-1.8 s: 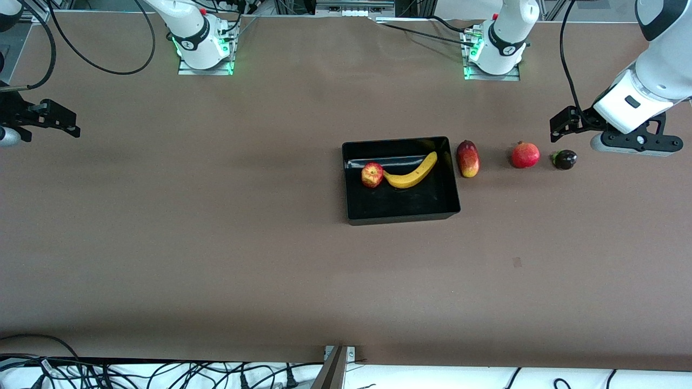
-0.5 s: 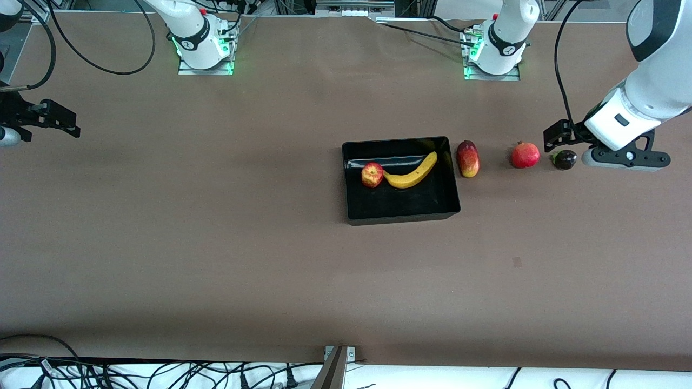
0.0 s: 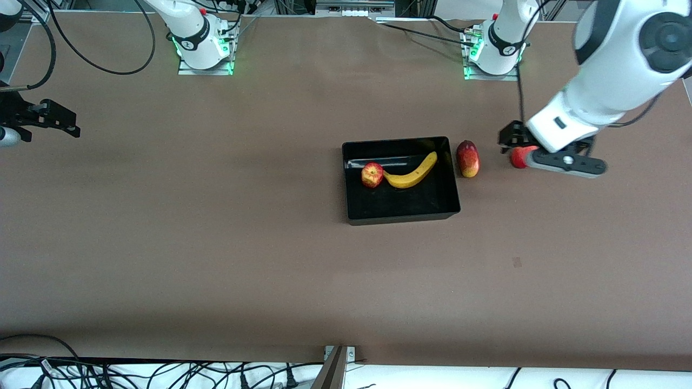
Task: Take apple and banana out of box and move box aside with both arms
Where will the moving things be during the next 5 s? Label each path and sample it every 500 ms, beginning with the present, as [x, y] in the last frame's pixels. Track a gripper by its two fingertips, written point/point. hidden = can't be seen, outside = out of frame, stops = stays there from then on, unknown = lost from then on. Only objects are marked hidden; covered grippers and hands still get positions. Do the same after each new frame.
red-yellow apple: [372, 175] [372, 175] [372, 175] [372, 175] [372, 175] hidden [374, 175] [451, 190] [502, 203] [509, 210] [509, 211]
robot's left gripper: [502, 150]/[542, 158] [421, 167]/[456, 172] [370, 177]/[400, 181] [360, 175]/[387, 179] [357, 173]/[385, 177] [358, 175]/[377, 179] [371, 171]/[393, 173] [432, 183]/[455, 188] [492, 196]/[513, 206] [498, 207]/[517, 216] [497, 208]/[515, 217]

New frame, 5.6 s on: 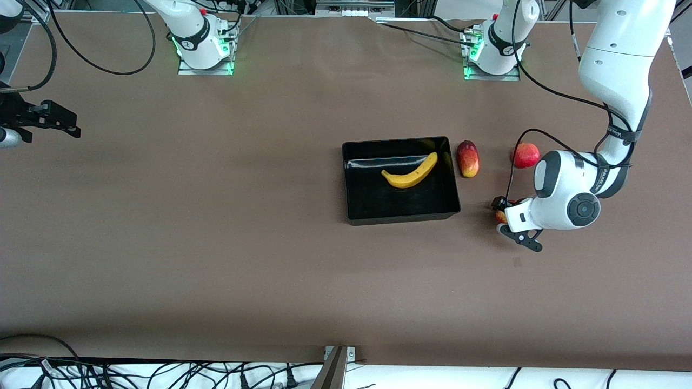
yellow banana: [412, 175] [412, 175] [412, 175] [412, 175] [412, 175] [413, 176] [416, 177] [418, 179] [433, 176] [480, 173] [540, 187]
robot's left gripper: [496, 208]/[514, 218] [498, 200]/[524, 215] [464, 172]/[491, 191] [426, 170]/[451, 187] [409, 170]/[431, 187] [406, 173]/[427, 189] [408, 178]/[419, 187] [413, 183]/[414, 183] [421, 182]/[421, 182] [467, 176]/[467, 176] [532, 191]/[532, 191]
robot's right gripper: [32, 138]/[77, 134] [32, 138]/[77, 134] [32, 138]/[77, 134] [33, 138]/[77, 134] [33, 138]/[77, 134] [33, 138]/[77, 134] [33, 138]/[77, 134] [33, 138]/[77, 134] [32, 137]/[76, 134] [36, 138]/[79, 134] [123, 144]/[159, 132]

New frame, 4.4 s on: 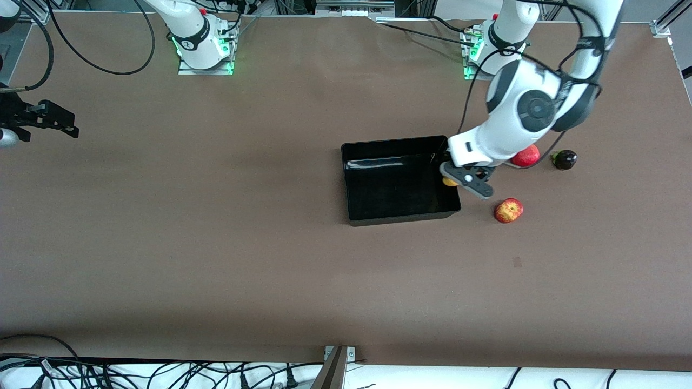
yellow banana: [464, 171] [532, 182] [566, 202] [561, 212] [559, 219] [559, 225] [567, 226] stops
black plastic box: [401, 180] [401, 180] [401, 180] [401, 180] [401, 180] [399, 183] [350, 196] [259, 202] [206, 198] [198, 195] [199, 194]
robot's left gripper: [454, 174]/[454, 174] [517, 187]/[517, 187] [558, 212]/[558, 212] [554, 223]/[554, 223] [549, 225]/[551, 228] [546, 217]/[562, 236] [557, 205]/[579, 229] [569, 196]/[594, 221] [572, 192]/[598, 219] [597, 155]/[632, 184] [588, 130]/[633, 147]
robot's right gripper: [31, 137]/[75, 133] [99, 143]/[138, 132] [199, 149]/[232, 131] [284, 154]/[315, 141] [330, 170]/[359, 163] [342, 177]/[348, 176] [305, 185]/[307, 185] [191, 189]/[193, 189] [149, 179]/[150, 179] [126, 173]/[139, 174] [57, 147]/[94, 146]

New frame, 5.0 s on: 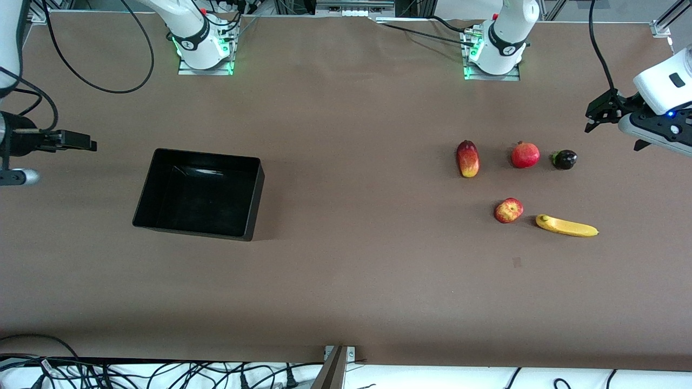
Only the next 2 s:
robot's right gripper: [57, 147]/[94, 146] [46, 157]/[86, 156] [46, 141]/[87, 141] [55, 136]/[95, 136] [56, 137]/[97, 137]

